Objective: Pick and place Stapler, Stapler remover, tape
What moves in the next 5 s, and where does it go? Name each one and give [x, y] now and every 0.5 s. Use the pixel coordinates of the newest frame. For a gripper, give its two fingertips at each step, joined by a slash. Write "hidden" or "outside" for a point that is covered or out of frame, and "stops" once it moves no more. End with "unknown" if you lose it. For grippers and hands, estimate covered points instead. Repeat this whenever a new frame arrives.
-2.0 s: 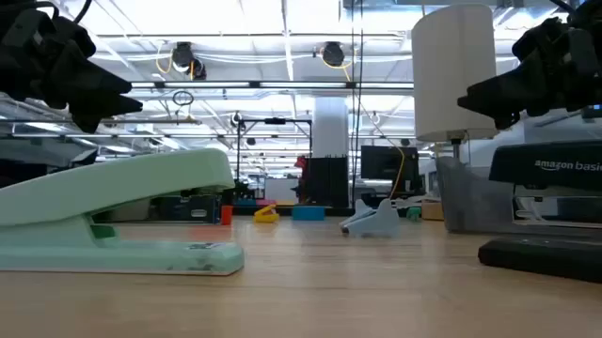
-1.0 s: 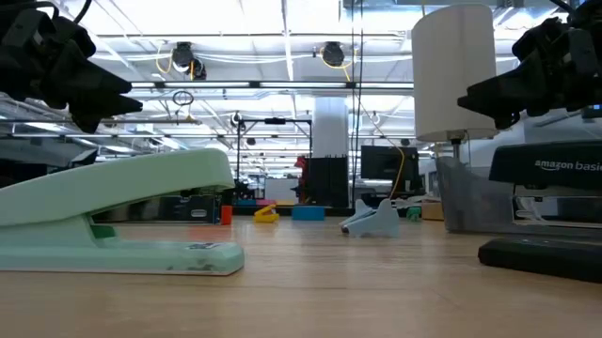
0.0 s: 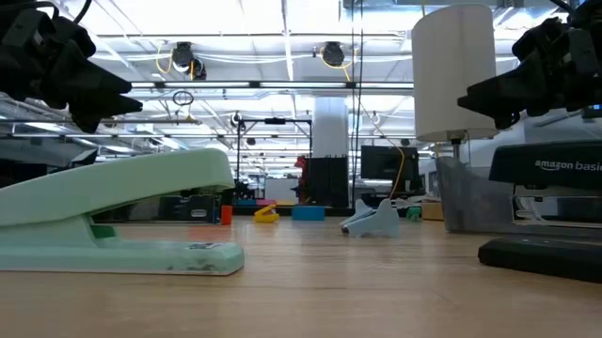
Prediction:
robot's left gripper: [142, 105]/[134, 89] [142, 105]/[134, 89] [142, 105]/[134, 89] [142, 105]/[134, 89] [149, 74]/[140, 53] [151, 76]/[139, 53] [174, 43]/[154, 8] [187, 23]/outside [160, 58]/[147, 10] [123, 125]/[93, 90] [97, 141]/[45, 109]

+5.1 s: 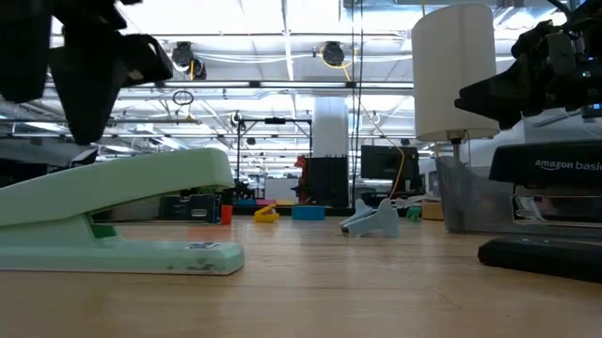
mint green stapler: [105, 215] [105, 215] [100, 218] [102, 213] [119, 194] [174, 118] [206, 95] [207, 75] [169, 69] [165, 102] [163, 134]
robot's left gripper: [93, 139]/[32, 109] [122, 139]/[75, 117] [90, 216]/[28, 211] [92, 229]/[35, 230] [80, 231]/[56, 227] [175, 114]/[180, 94] [218, 90]/[228, 76] [182, 94]/[188, 87] [156, 65]/[161, 65] [146, 88]/[150, 91] [147, 141]/[151, 144]
robot's right gripper: [459, 96]/[455, 105] [459, 96]/[455, 106] [459, 97]/[455, 106] [459, 97]/[455, 106] [459, 94]/[455, 104] [464, 40]/[456, 60] [457, 4]/[446, 20] outside outside stops

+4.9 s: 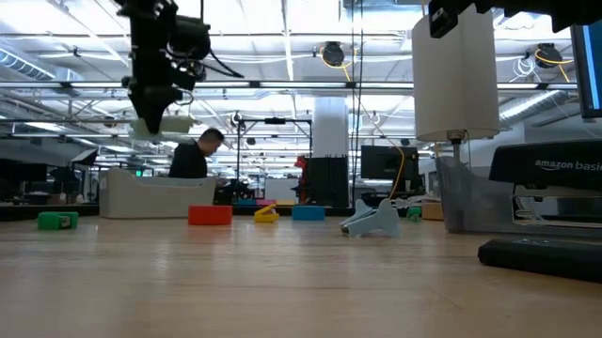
mint green stapler: [163, 129] [165, 156] [167, 183] [167, 194] [167, 195] hidden hidden hidden hidden hidden hidden
robot's left gripper: [150, 133]/[154, 136] [143, 156]/[148, 158] [148, 185]/[153, 188] [138, 191]/[142, 194] [136, 190]/[144, 195] [139, 180]/[149, 184] [178, 116]/[189, 103] [175, 92]/[191, 75] [160, 78]/[176, 56] [151, 100]/[161, 77] [154, 90]/[159, 66]

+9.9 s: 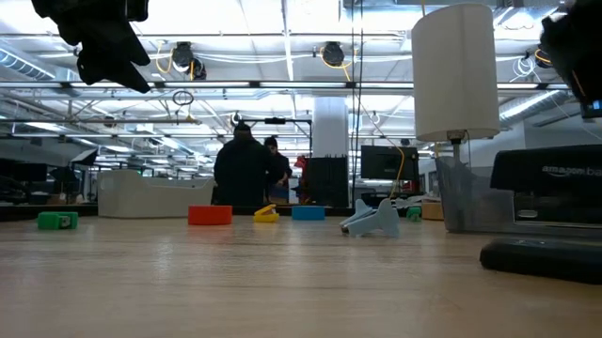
black stapler: [563, 213] [564, 204] [564, 203] [551, 146] [484, 87] [403, 79] [357, 92] [344, 98] [337, 93] [333, 94] [331, 96]
robot's left gripper: [150, 90]/[151, 66] [150, 90]/[151, 66] [150, 90]/[151, 66] [152, 87]/[153, 63] [171, 65]/[171, 36] [193, 43]/[188, 11] [224, 48]/[219, 18] [263, 45]/[260, 23] [293, 53]/[292, 29] [304, 74]/[305, 53] [304, 75]/[304, 53]
robot's right gripper: outside outside outside outside [518, 28]/[526, 73] [421, 100]/[424, 117] [386, 108]/[388, 120] [379, 119]/[380, 128] [374, 115]/[374, 125] [370, 116]/[369, 127] [368, 115]/[367, 126]

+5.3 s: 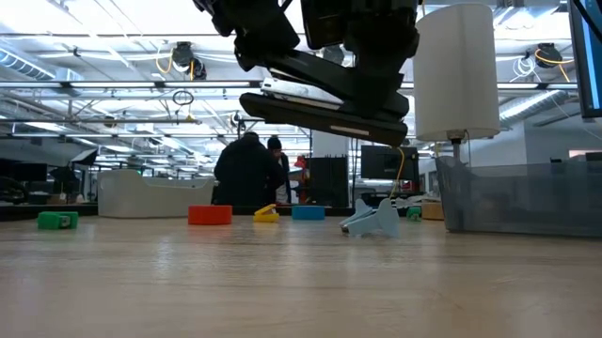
black stapler: [329, 97] [317, 91] [307, 87] [303, 89] [271, 107] [204, 142] [185, 134] [172, 145] [165, 173] hidden hidden
robot's left gripper: [301, 77]/[299, 54] [298, 78]/[296, 53] [291, 88]/[289, 63] [289, 78]/[287, 62] [249, 110]/[248, 97] [199, 111]/[202, 110] [165, 94]/[173, 97] [165, 142]/[173, 144] [163, 164]/[171, 165] [159, 173]/[167, 174] [157, 172]/[169, 174]
robot's right gripper: [365, 117]/[365, 128] [358, 112]/[357, 124] [342, 106]/[342, 118] [342, 104]/[342, 117] [349, 98]/[350, 122] [369, 93]/[368, 120] [378, 89]/[376, 116] [373, 86]/[372, 114] [364, 82]/[365, 112] [356, 78]/[358, 109] [355, 78]/[358, 109]

